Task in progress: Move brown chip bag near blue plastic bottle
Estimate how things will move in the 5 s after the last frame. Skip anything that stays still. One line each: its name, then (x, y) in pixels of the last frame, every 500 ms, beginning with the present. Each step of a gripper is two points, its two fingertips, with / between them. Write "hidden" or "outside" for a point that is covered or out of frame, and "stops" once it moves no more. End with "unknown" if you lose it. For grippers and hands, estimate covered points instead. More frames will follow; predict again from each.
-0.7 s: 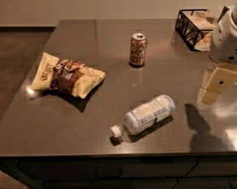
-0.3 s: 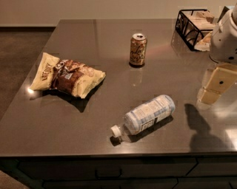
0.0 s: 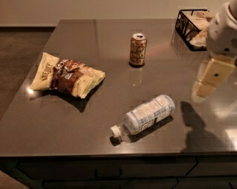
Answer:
brown chip bag: (67, 76) (67, 76) (67, 76) (67, 76) (67, 76) (67, 76) (67, 77) (67, 77) (70, 78) (74, 79) (79, 83)
robot gripper: (197, 100)/(190, 42) (168, 89)/(165, 36) (133, 83)/(137, 34) (99, 80)/(108, 34) (79, 82)/(91, 39) (70, 86)/(82, 47) (72, 91)/(84, 61) (75, 92)/(84, 75) (82, 85)/(86, 79) (89, 81)/(91, 78) (96, 84)/(98, 81)

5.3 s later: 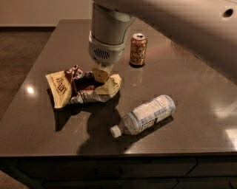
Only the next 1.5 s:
brown chip bag: (82, 87) (94, 89) (104, 88) (103, 93)
clear plastic bottle with blue label: (145, 116) (145, 116) (145, 116) (150, 121)
robot gripper: (100, 86)/(101, 83) (111, 89)/(113, 86) (120, 89)/(122, 86) (117, 92)/(122, 79)

